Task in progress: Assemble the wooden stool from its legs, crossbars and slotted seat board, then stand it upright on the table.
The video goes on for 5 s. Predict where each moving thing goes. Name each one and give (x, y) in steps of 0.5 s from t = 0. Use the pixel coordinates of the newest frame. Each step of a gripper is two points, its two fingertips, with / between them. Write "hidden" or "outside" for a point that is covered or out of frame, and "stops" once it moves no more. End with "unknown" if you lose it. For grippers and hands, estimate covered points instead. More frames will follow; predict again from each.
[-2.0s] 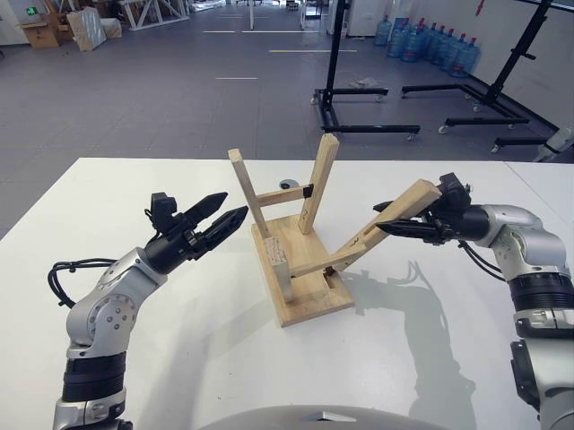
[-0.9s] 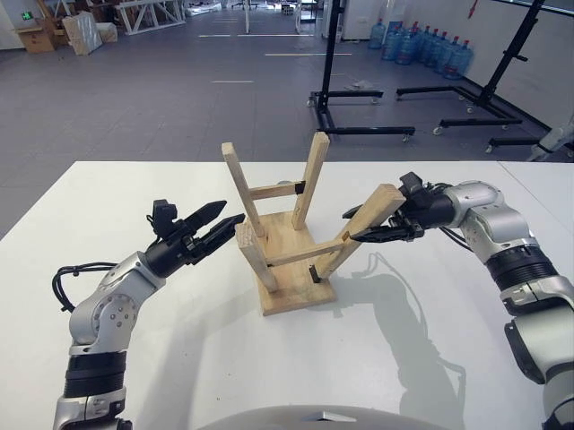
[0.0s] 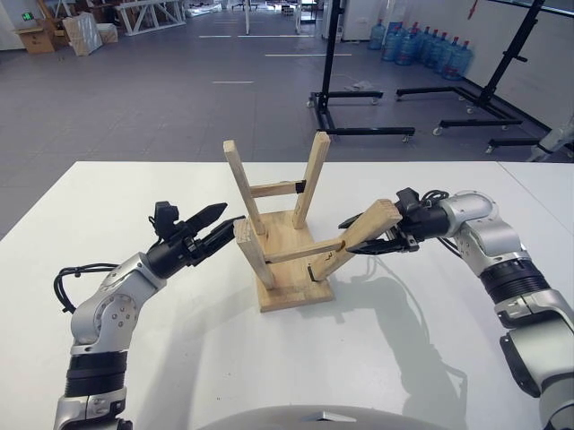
H-shaped wooden leg frame: (311, 248) (308, 247) (310, 247) (312, 246) (318, 244) (329, 240) (333, 238) (331, 238) (332, 238) (336, 236) (340, 236)
left gripper: (227, 203)/(245, 217) (233, 206)/(246, 220) (230, 229)/(247, 245) (228, 252)/(249, 269) (234, 266)/(259, 284) (255, 267)/(280, 283) (263, 269)/(289, 283) (263, 270)/(288, 285) (259, 268)/(285, 286) (256, 256)/(284, 282) (273, 228)/(305, 261)
right gripper: (338, 227)/(345, 250) (331, 228)/(338, 251) (339, 240)/(341, 267) (347, 252)/(344, 283) (350, 243)/(346, 282) (345, 205)/(344, 256) (340, 186)/(335, 236) (333, 181)/(321, 220) (359, 138)/(327, 176) (431, 68)/(371, 107) (465, 109)/(425, 118)

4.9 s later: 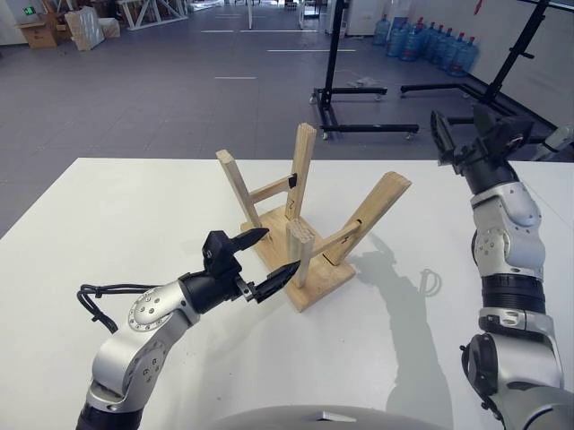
wooden stool: (300, 226) (300, 226) (302, 226) (302, 227) (296, 226) (288, 232) (256, 212) (257, 211) (249, 217) (244, 223) (247, 227)
H-shaped wooden leg frame: (340, 236) (340, 236) (335, 238) (328, 242) (317, 241) (291, 251) (257, 225) (263, 224) (245, 230) (229, 237) (227, 242)
left gripper: (269, 229)/(300, 261) (288, 224)/(325, 262) (291, 213)/(327, 248) (286, 206)/(321, 239) (275, 202)/(310, 234) (243, 204)/(274, 232) (211, 185)/(242, 207) (212, 188)/(241, 212) (200, 183)/(231, 207) (187, 182)/(220, 203) (180, 185)/(213, 204)
right gripper: (475, 104)/(434, 111) (424, 129)/(389, 143) (432, 137)/(397, 151) (412, 153)/(383, 165) (387, 170)/(359, 181) (348, 192)/(324, 212) (337, 194)/(314, 217) (340, 189)/(317, 211) (312, 205)/(300, 236) (287, 225)/(291, 266) (312, 217)/(314, 246)

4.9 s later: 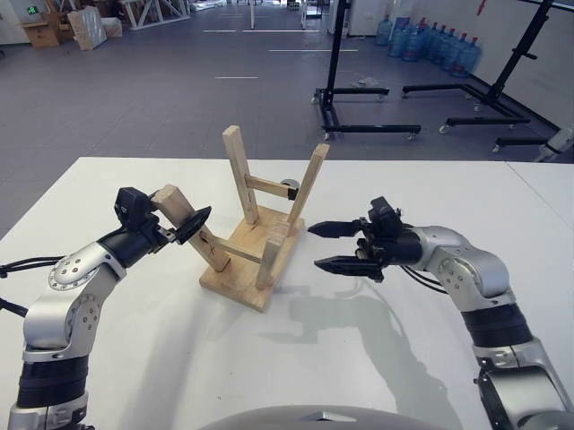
wooden stool: (247, 228) (248, 227) (249, 229) (250, 231) (267, 229) (279, 226) (285, 224) (288, 221) (282, 222) (283, 222) (276, 226)
H-shaped wooden leg frame: (226, 243) (230, 241) (225, 243) (221, 246) (226, 231) (234, 224) (244, 224) (248, 223) (232, 219) (231, 218) (226, 216)
left gripper: (178, 188)/(211, 206) (189, 170)/(224, 193) (181, 169)/(217, 192) (174, 168)/(210, 191) (160, 179)/(198, 200) (156, 187)/(194, 206) (159, 192)/(197, 210) (171, 202)/(206, 221) (159, 210)/(193, 225) (206, 260)/(225, 295) (215, 257)/(233, 289)
right gripper: (308, 229)/(314, 262) (327, 168)/(313, 182) (330, 170)/(315, 182) (332, 172)/(316, 183) (348, 185)/(327, 194) (355, 207)/(332, 218) (353, 233)/(330, 249) (343, 236)/(328, 256) (333, 237)/(320, 262) (325, 235)/(308, 262) (319, 247)/(305, 266)

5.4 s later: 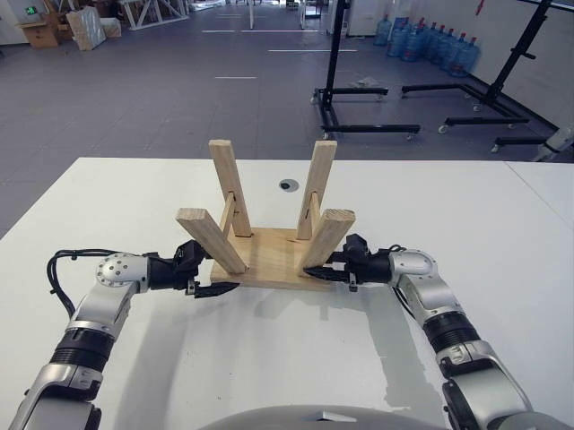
wooden stool: (271, 229) (272, 234) (283, 251) (292, 283) (289, 283) (287, 280) (287, 279) (288, 279) (289, 280) (301, 249) (300, 192)
H-shaped wooden leg frame: (222, 215) (224, 219) (226, 232) (238, 250) (241, 242) (239, 238) (239, 238) (240, 238) (241, 240) (248, 218) (253, 195)
left gripper: (222, 254)/(239, 284) (228, 263)/(237, 279) (232, 277)/(243, 292) (238, 278)/(247, 289) (230, 263)/(235, 272) (186, 269)/(197, 293) (182, 282)/(197, 319) (219, 294)/(232, 336) (233, 309)/(242, 326) (224, 241)/(239, 252) (221, 179)/(234, 176)
right gripper: (314, 257)/(303, 270) (317, 261)/(307, 275) (333, 270)/(325, 283) (346, 282)/(338, 293) (346, 264)/(337, 271) (364, 274)/(360, 286) (362, 291)/(359, 315) (336, 296)/(331, 336) (337, 319)/(331, 335) (362, 270)/(349, 281) (382, 172)/(373, 168)

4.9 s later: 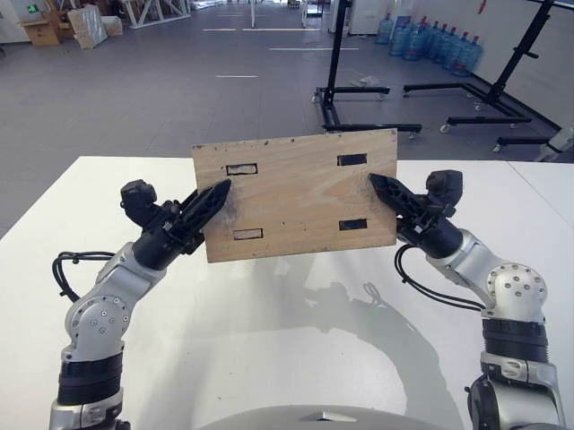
wooden stool: (299, 196) (300, 174) (284, 162) (286, 162) (287, 162) (286, 162) (287, 162) (287, 162) (287, 164) (284, 165) (305, 206)
H-shaped wooden leg frame: (252, 196) (256, 184) (248, 156) (250, 156) (251, 155) (250, 155) (251, 155) (251, 156) (252, 159) (249, 162) (258, 195)
left gripper: (217, 182)/(231, 180) (237, 164)/(246, 159) (245, 151)/(253, 149) (242, 167)/(256, 171) (232, 198)/(251, 210) (242, 187)/(260, 202) (248, 185)/(266, 199) (261, 168)/(277, 184) (263, 180)/(274, 188) (264, 184)/(275, 190) (256, 226)/(266, 237)
right gripper: (378, 179)/(370, 175) (378, 153)/(372, 150) (315, 169)/(310, 168) (313, 171)/(308, 170) (300, 176)/(297, 180) (289, 176)/(285, 180) (284, 178)/(280, 182) (282, 178)/(277, 181) (278, 178)/(273, 181) (278, 178)/(273, 181) (353, 164)/(348, 166)

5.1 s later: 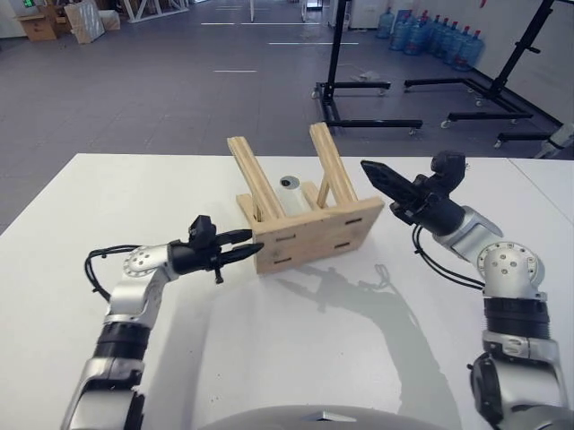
wooden stool: (309, 213) (316, 247) (319, 250) (321, 250) (323, 251) (320, 244) (310, 215) (305, 181) (264, 165) (241, 160) (236, 163)
H-shaped wooden leg frame: (259, 201) (263, 224) (265, 226) (267, 226) (269, 227) (264, 218) (249, 193) (253, 188) (230, 195) (219, 200) (220, 201)
left gripper: (255, 233)/(265, 245) (248, 262)/(255, 279) (249, 265)/(256, 282) (250, 265)/(256, 282) (251, 265)/(257, 283) (239, 243)/(246, 258) (205, 177)/(214, 179) (209, 154)/(217, 149) (188, 146)/(194, 142) (175, 145)/(182, 142) (173, 149)/(180, 147)
right gripper: (365, 161)/(361, 163) (405, 216)/(403, 229) (404, 231)/(398, 250) (400, 243)/(390, 268) (396, 255)/(382, 285) (392, 258)/(381, 270) (399, 226)/(390, 230) (397, 157)/(390, 154) (344, 142)/(338, 142) (322, 140)/(316, 145) (328, 147)/(321, 154)

